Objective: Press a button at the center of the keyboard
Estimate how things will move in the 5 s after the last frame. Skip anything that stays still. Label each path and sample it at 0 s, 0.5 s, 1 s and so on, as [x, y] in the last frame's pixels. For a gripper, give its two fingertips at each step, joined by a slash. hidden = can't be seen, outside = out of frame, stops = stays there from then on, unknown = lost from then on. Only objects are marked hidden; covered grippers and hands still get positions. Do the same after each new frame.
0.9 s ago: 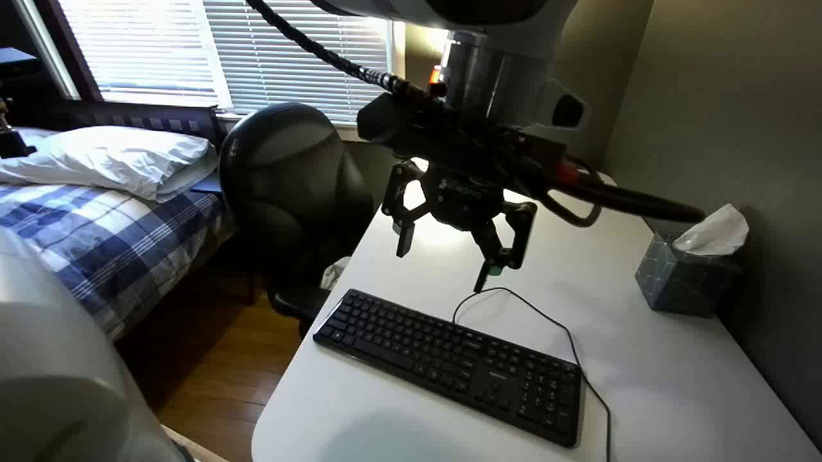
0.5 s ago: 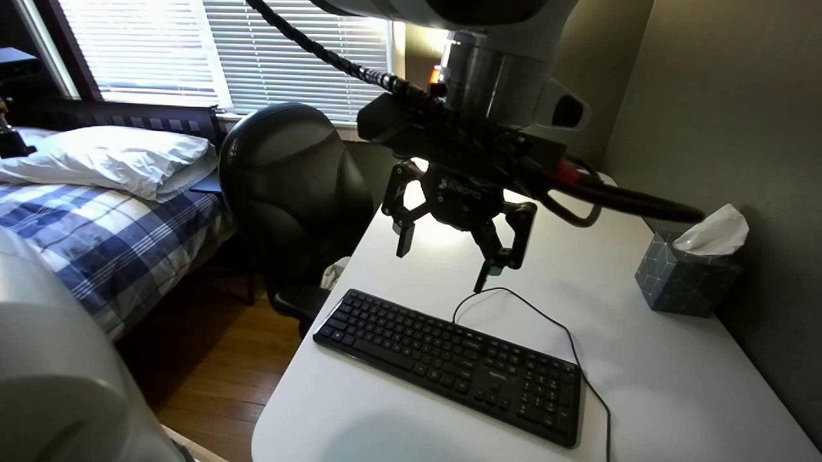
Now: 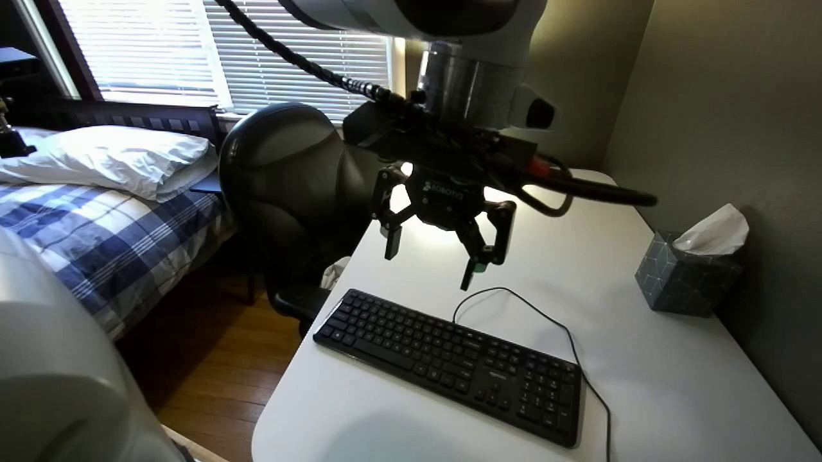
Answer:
gripper: [466, 286]/[396, 260] [445, 296]/[380, 281] [429, 317]/[370, 304] [426, 323]/[368, 308] [411, 333]/[372, 317] [406, 331]/[398, 328] [407, 335]/[406, 334] [410, 339]/[409, 339] stops

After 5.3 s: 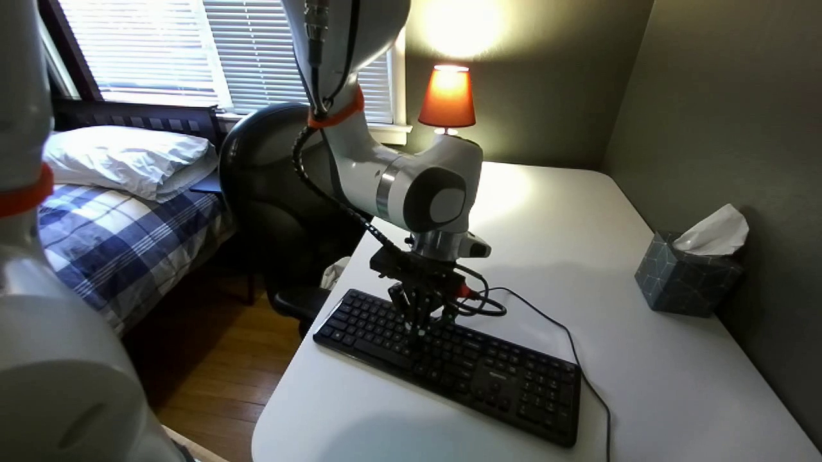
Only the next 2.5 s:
gripper: [414, 343]/[414, 343] [414, 343]/[414, 343] [415, 343]/[414, 343] [418, 343]/[418, 343] [425, 334]/[418, 330] [437, 327]/[405, 311]

